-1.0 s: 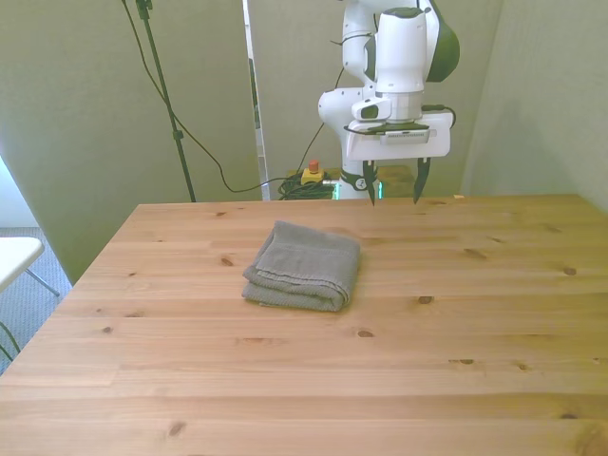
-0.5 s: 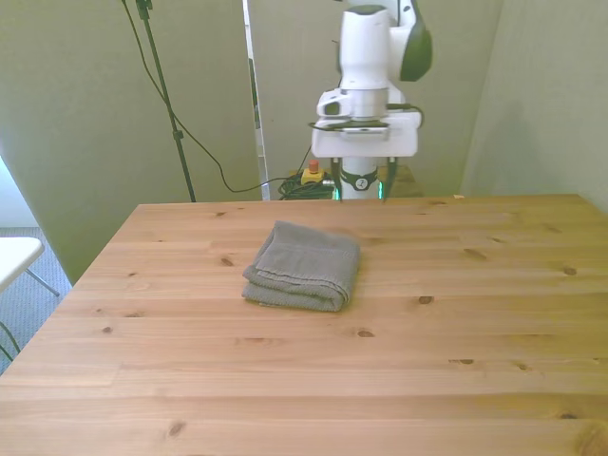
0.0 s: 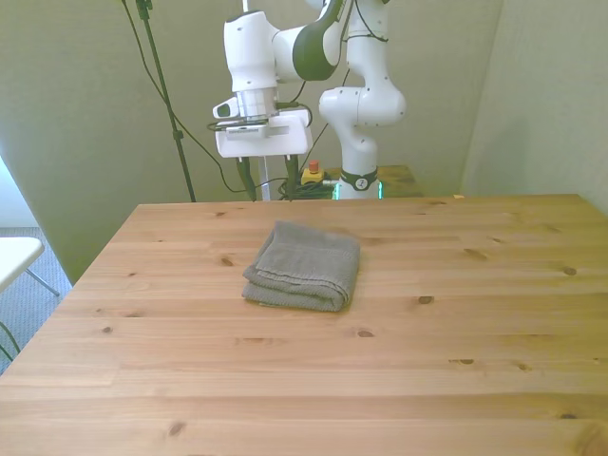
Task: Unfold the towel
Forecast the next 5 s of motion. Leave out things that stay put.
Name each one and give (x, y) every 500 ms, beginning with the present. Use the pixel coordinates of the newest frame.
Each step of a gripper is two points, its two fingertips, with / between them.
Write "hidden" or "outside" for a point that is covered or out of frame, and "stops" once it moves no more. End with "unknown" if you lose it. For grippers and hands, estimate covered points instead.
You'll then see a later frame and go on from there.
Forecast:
gray towel: (304, 267) (304, 267) (304, 267) (304, 267) (304, 267) (304, 267) (304, 264) (309, 261) (342, 267) (359, 276) (360, 281)
gripper: (255, 198)/(288, 198) (238, 218)/(268, 217) (261, 229)/(289, 220) (263, 237)/(291, 227) (269, 236)/(286, 230) (277, 238)/(282, 236) (278, 225)/(278, 225) (306, 195)/(306, 195) (390, 191)/(390, 191) (427, 210)/(427, 210) (409, 206)/(422, 195)

